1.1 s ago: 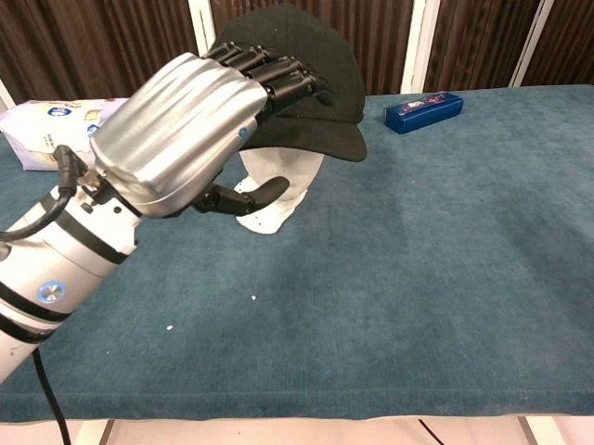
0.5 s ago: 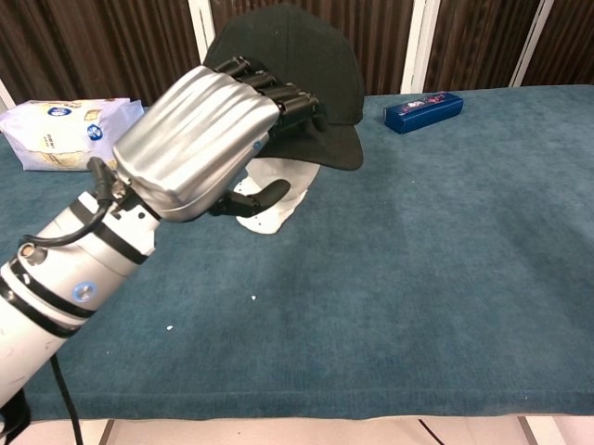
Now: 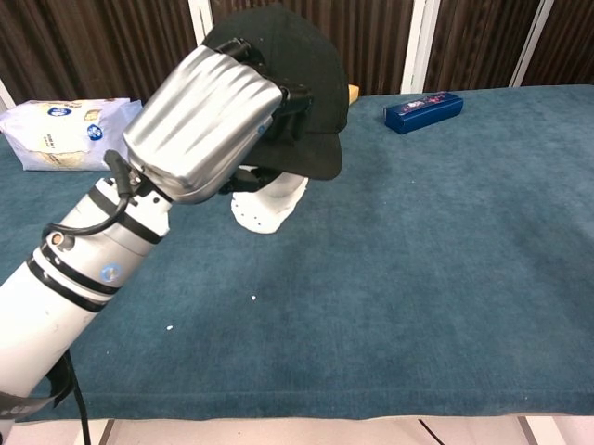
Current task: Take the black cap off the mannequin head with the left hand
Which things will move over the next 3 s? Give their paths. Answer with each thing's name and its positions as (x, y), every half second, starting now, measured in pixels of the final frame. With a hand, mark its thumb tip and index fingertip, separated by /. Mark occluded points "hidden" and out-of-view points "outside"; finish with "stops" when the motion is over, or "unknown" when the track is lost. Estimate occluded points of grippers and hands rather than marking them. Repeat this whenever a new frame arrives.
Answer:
black cap: (273, 91) (283, 67) (274, 19) (193, 2) (79, 44) (88, 165) (86, 214)
left robot hand: (284, 168)/(296, 137) (303, 129)/(299, 111) (287, 50)/(278, 37) (203, 2)/(190, 0) (61, 68)/(56, 47) (72, 186)/(92, 156) (63, 281)/(110, 172)

